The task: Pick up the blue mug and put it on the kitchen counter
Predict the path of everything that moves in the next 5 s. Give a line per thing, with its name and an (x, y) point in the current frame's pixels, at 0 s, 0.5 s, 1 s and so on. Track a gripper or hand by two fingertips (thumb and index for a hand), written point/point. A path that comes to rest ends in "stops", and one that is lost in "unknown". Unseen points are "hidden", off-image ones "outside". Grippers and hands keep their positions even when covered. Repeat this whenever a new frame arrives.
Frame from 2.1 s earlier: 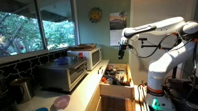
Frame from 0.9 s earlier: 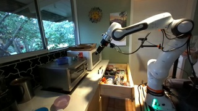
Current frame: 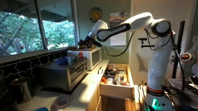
blue mug: (62, 61) (62, 61) (62, 61) (62, 61) (62, 61) (62, 61) (62, 61) (62, 61) (60, 60) (66, 57) (73, 53)
human hand: (187, 56)/(183, 58) (191, 57)/(187, 59) (192, 57)/(188, 59) (193, 56)/(188, 59) (193, 56)/(189, 60) (193, 58)/(188, 61) (193, 60)/(188, 62) (193, 58)/(188, 61) (192, 56)/(187, 59) (193, 51)/(189, 54) (194, 46)/(191, 49)
gripper: (85, 50)/(78, 49) (80, 51)/(73, 49) (83, 56)/(76, 54) (79, 56)/(70, 55) (76, 57)/(68, 56) (73, 58)/(66, 57) (71, 59)/(64, 58) (68, 59)/(64, 58) (67, 59)/(66, 59) (73, 57)/(73, 57) (79, 51)/(79, 51)

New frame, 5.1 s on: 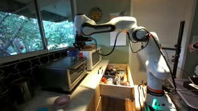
blue mug: (73, 53) (81, 53) (88, 53) (94, 54) (96, 59) (98, 63) (98, 65) (96, 72) (96, 74) stops
human hand: (194, 45)/(191, 48) (193, 48)/(190, 51) (192, 51)/(188, 54) (190, 53)/(187, 55) (188, 51)/(185, 53) (185, 49)/(182, 52) (187, 52)/(183, 54) (190, 53)/(187, 56) (190, 55)/(186, 57) (189, 54)/(185, 57) (191, 48)/(187, 51)
gripper: (80, 50)/(79, 50) (88, 51)/(88, 51) (96, 53)/(96, 53) (100, 53)/(100, 53) (103, 58)/(102, 58) (102, 64)/(102, 64) (102, 64)/(102, 64) (100, 72)/(100, 72) (101, 74)/(100, 74) (101, 75)/(100, 74) (100, 72)/(96, 71)

